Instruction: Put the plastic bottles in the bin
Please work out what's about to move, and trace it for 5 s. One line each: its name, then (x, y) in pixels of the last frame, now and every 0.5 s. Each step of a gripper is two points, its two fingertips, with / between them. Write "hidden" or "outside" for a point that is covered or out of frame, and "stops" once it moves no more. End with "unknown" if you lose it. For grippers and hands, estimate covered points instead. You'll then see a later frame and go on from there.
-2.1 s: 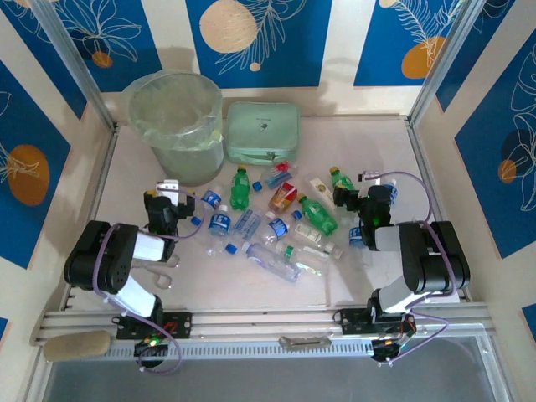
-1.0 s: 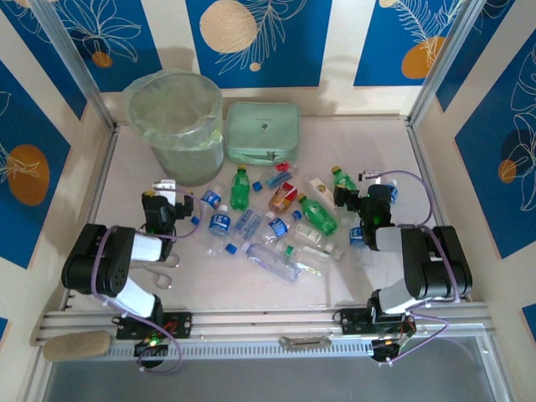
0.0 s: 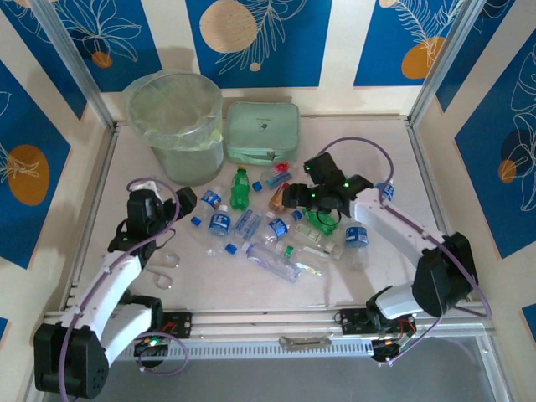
red-labelled bottle with amber drink: (282, 199) (282, 199) (282, 199) (281, 196) (278, 187) (272, 190) (266, 192) (262, 191) (258, 189) (236, 143) (190, 88)
robot's left gripper: (166, 205)/(190, 193) (180, 209)/(204, 199) (187, 209)/(212, 202) (191, 208)/(216, 202) (219, 202)/(241, 202) (248, 198)/(267, 202) (254, 196)/(273, 200) (261, 197)/(272, 198) (257, 195)/(268, 196) (233, 144)/(247, 146) (183, 89)/(198, 88)
robot's right gripper: (290, 200)/(312, 202) (283, 201)/(302, 209) (277, 192)/(294, 202) (278, 190)/(291, 199) (276, 172)/(289, 181) (264, 187)/(276, 194) (260, 186)/(272, 194) (261, 185)/(272, 192) (270, 173)/(285, 184) (304, 173)/(319, 185) (304, 180)/(319, 192)

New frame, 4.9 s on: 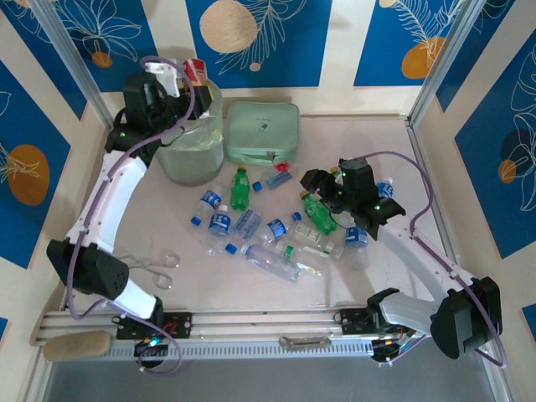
red-labelled bottle with amber drink: (196, 85) (168, 96) hidden hidden hidden hidden hidden hidden hidden hidden hidden
tall clear bottle with pink label: (272, 262) (272, 262) (272, 262) (272, 262) (272, 262) (272, 262) (272, 263) (271, 263) (267, 262) (270, 216) (290, 207)
robot's left gripper: (192, 91)/(207, 90) (163, 103)/(178, 100) (160, 112)/(186, 107) (154, 114)/(182, 108) (182, 181)/(202, 175) (185, 202)/(204, 190) (184, 208)/(203, 194) (185, 208)/(204, 193) (186, 208)/(204, 194) (203, 198)/(224, 191) (257, 209)/(277, 212)
robot's right gripper: (305, 180)/(319, 192) (305, 187)/(320, 199) (307, 190)/(323, 202) (289, 198)/(308, 205) (261, 225)/(280, 222) (245, 258)/(262, 242) (253, 262)/(268, 243) (255, 263)/(267, 245) (251, 258)/(260, 246) (263, 195)/(276, 194) (290, 185)/(300, 191)

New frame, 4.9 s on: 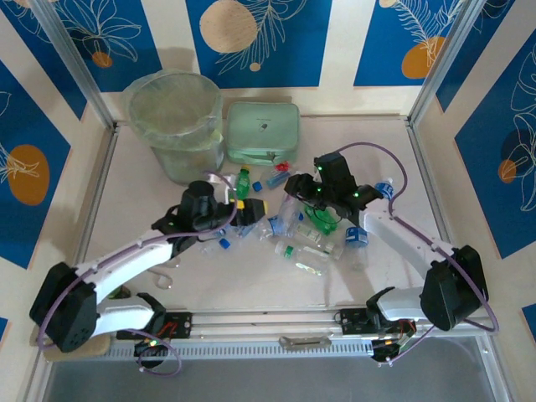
tall clear bottle with pink label: (290, 207) (291, 205) (287, 200) (276, 184) (232, 122) (191, 99) (183, 109) hidden hidden hidden hidden
robot's left gripper: (245, 204)/(265, 205) (282, 217)/(300, 222) (287, 217)/(297, 220) (274, 204)/(285, 207) (224, 136)/(239, 138) (186, 112)/(201, 113) (171, 120)/(186, 117) (169, 122)/(189, 118) (160, 112)/(186, 106) (214, 158)/(235, 160) (248, 191)/(270, 195)
robot's right gripper: (288, 187)/(299, 193) (291, 185)/(301, 192) (290, 183)/(303, 192) (310, 160)/(330, 172) (307, 172)/(330, 185) (299, 178)/(322, 189) (298, 179)/(322, 189) (298, 179)/(321, 189) (300, 178)/(326, 188) (328, 200)/(358, 209) (350, 226)/(372, 235)

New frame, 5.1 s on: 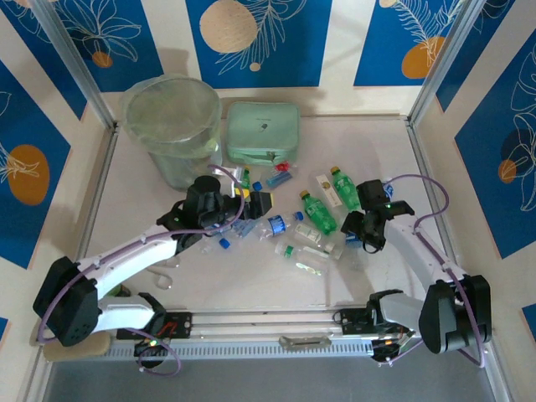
blue-labelled water bottle with white cap: (358, 243) (355, 243) (352, 241) (345, 231) (318, 200) (289, 189) (274, 188) (271, 188) (265, 185) (242, 149) (188, 102)
robot's left gripper: (249, 192)/(271, 196) (248, 191)/(271, 194) (246, 190)/(269, 193) (241, 189)/(265, 191) (256, 194)/(277, 198) (265, 196)/(285, 204) (267, 201)/(284, 206) (269, 202)/(282, 205) (262, 200)/(275, 203) (243, 171)/(257, 174) (183, 117)/(201, 118)
robot's right gripper: (351, 230)/(373, 240) (346, 234)/(367, 244) (344, 236)/(364, 245) (346, 230)/(361, 238) (320, 194)/(333, 201) (274, 181)/(287, 187) (267, 182)/(278, 187) (264, 180)/(279, 187) (287, 167)/(305, 177) (300, 185)/(318, 196) (294, 189)/(312, 200)

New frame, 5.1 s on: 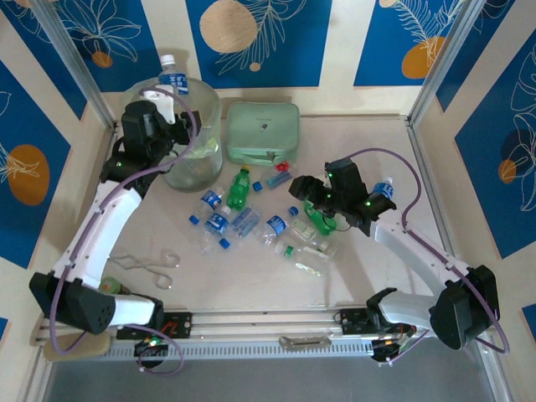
blue-labelled water bottle with white cap: (213, 229) (213, 229) (213, 229) (213, 229) (213, 229) (213, 229) (213, 229) (213, 229) (214, 229) (217, 227) (217, 214)
robot's left gripper: (175, 112)/(194, 113) (167, 105)/(184, 104) (165, 108)/(192, 105) (155, 104)/(186, 99) (171, 166)/(196, 161) (196, 216)/(220, 211) (194, 229)/(221, 226) (201, 231)/(223, 229) (205, 232)/(226, 231) (211, 230)/(226, 230) (213, 214)/(228, 215)
robot's right gripper: (294, 189)/(312, 200) (295, 188)/(313, 199) (296, 191)/(314, 202) (293, 194)/(312, 205) (279, 187)/(303, 200) stops

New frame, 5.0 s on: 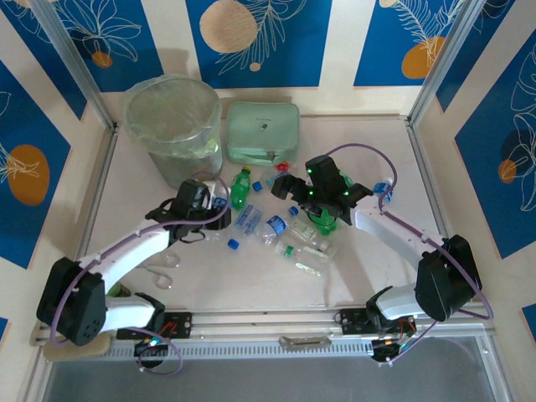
blue-labelled water bottle with white cap: (217, 214) (219, 164) (186, 96) (173, 100) (176, 105) hidden hidden hidden hidden hidden hidden
blue-labelled water bottle with white cap: (379, 199) (379, 199) (379, 199) (379, 199) (379, 199) hidden (379, 199) (379, 199) (379, 198) (378, 197) (362, 183)
robot's left gripper: (213, 215)/(228, 216) (215, 165)/(230, 166) (178, 99)/(196, 99) (163, 107)/(180, 106) (165, 112)/(186, 110) (160, 106)/(191, 102) (216, 143)/(241, 146) (240, 179)/(262, 182) (242, 184)/(264, 186) stops
robot's right gripper: (277, 190)/(301, 202) (277, 190)/(301, 202) (288, 195)/(312, 207) (308, 201)/(331, 214) (322, 197)/(345, 213) (330, 182)/(354, 198) (355, 172)/(379, 189) (370, 186)/(394, 200) (373, 189)/(394, 201) (374, 189)/(389, 198) (360, 171)/(375, 179)

